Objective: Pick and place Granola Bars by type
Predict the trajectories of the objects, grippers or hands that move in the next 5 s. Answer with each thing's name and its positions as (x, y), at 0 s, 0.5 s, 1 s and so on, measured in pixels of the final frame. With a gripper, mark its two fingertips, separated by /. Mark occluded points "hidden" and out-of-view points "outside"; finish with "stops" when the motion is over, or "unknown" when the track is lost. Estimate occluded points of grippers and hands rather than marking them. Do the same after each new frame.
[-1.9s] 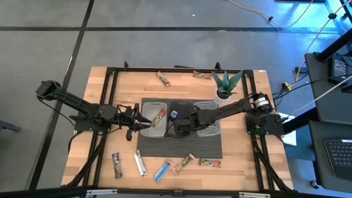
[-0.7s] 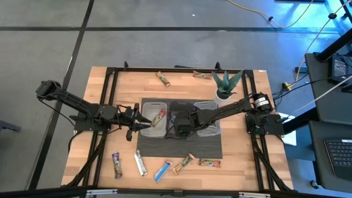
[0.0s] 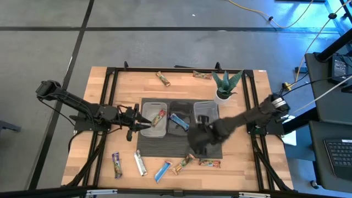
robot's right gripper: (194, 139)/(195, 132) (207, 163)/(207, 155) (208, 165)/(208, 157) (209, 167)/(209, 159) (214, 164)/(214, 156) (217, 162)/(217, 154) (218, 162)/(217, 154) (216, 163)/(214, 156) (215, 162)/(213, 155) stops

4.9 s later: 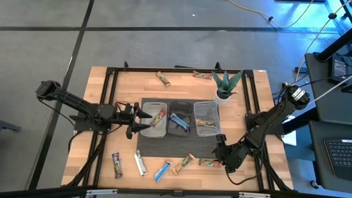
purple granola bar: (117, 164) (117, 164) (117, 164) hidden hidden hidden hidden hidden (133, 155) (157, 148) (179, 148)
robot's left gripper: (153, 117)/(151, 126) (154, 118)/(154, 128) (115, 138)/(123, 144) (111, 159)/(121, 162) (112, 163)/(121, 165) (113, 167)/(122, 170) (117, 166)/(124, 170) (121, 165)/(124, 167) (130, 158)/(133, 160) (156, 146)/(158, 149) (181, 148)/(182, 153)
robot's right gripper: (214, 160)/(212, 153) (213, 160)/(211, 153) (213, 161)/(211, 153) (212, 161)/(211, 154) (212, 161)/(210, 154) (210, 161)/(208, 153) (211, 162)/(209, 155) (211, 163)/(208, 156) (208, 164)/(205, 157) (203, 170)/(200, 162) (201, 169)/(197, 161)

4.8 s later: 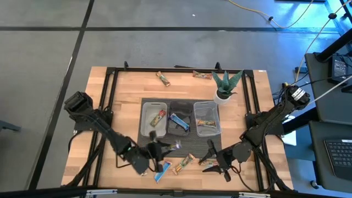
purple granola bar: (173, 147) (188, 150) (189, 148) (189, 146) (189, 144) (189, 143) (189, 143) (190, 142) (190, 140) (187, 126) (186, 119)
robot's left gripper: (173, 146)/(173, 150) (188, 149)/(188, 153) (190, 146)/(190, 150) (191, 145)/(190, 150) (191, 142)/(191, 147) (190, 143)/(190, 147) (190, 139)/(190, 146) (186, 135)/(188, 142) (181, 137)/(182, 145) (171, 152)/(170, 160) (167, 160)/(166, 168)
robot's right gripper: (202, 171)/(198, 163) (194, 156)/(193, 147) (192, 153)/(191, 144) (192, 154)/(190, 141) (187, 151)/(187, 140) (187, 148)/(187, 143) (187, 147)/(187, 142) (187, 147)/(187, 142) (188, 144)/(188, 139) (183, 128)/(183, 124) (184, 120)/(185, 117)

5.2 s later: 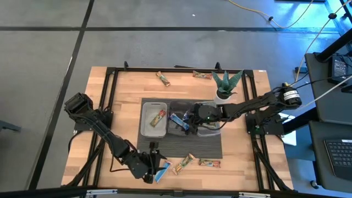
purple granola bar: (186, 118) (186, 118) (186, 118) (184, 116) (180, 114) stops
white-backed granola bar: hidden hidden hidden hidden (140, 163) hidden hidden hidden hidden (164, 161) (179, 148)
robot's left gripper: (167, 160)/(166, 168) (167, 162)/(165, 170) (160, 158)/(159, 166) (148, 159)/(145, 166) (144, 160)/(140, 166) (142, 162)/(137, 167) (142, 162)/(138, 167) (142, 163)/(140, 167) (145, 166)/(143, 170) (167, 156)/(167, 160) (181, 146)/(181, 151)
robot's right gripper: (183, 121)/(185, 119) (183, 121)/(184, 119) (183, 122)/(185, 118) (182, 123)/(184, 117) (180, 124)/(182, 118) (180, 126)/(182, 121) (181, 130)/(182, 124) (187, 149)/(184, 140) (189, 151)/(187, 142) stops

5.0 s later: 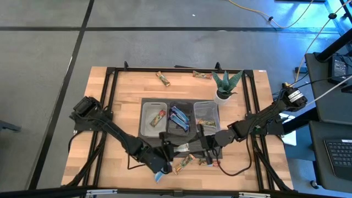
white-backed granola bar: (179, 148) (185, 147) (186, 146) (186, 146) (186, 146) (186, 145) (199, 129) (207, 119) (208, 118) hidden hidden
robot's left gripper: (181, 146)/(181, 151) (188, 144)/(189, 148) (188, 143)/(189, 147) (188, 144)/(188, 149) (187, 143)/(188, 148) (184, 141)/(185, 149) (179, 139)/(180, 147) stops
robot's right gripper: (188, 154)/(186, 144) (188, 153)/(185, 144) (187, 152)/(185, 144) (187, 152)/(185, 145) (187, 151)/(185, 145) (187, 150)/(185, 144) (194, 131)/(195, 126) (204, 122)/(206, 118) stops

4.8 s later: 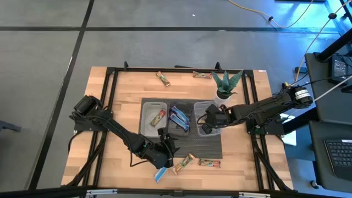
robot's left gripper: (178, 140)/(180, 147) (178, 140)/(180, 147) (178, 141)/(180, 149) (179, 144)/(180, 152) (177, 152)/(177, 163) (171, 160)/(172, 170) (164, 160)/(166, 170) (161, 163)/(164, 172) (160, 163)/(162, 171) (160, 164)/(161, 168) (163, 162)/(164, 165)
robot's right gripper: (205, 120)/(208, 117) (204, 120)/(208, 116) (204, 119)/(207, 115) (194, 128)/(196, 121) (202, 142)/(203, 134) stops

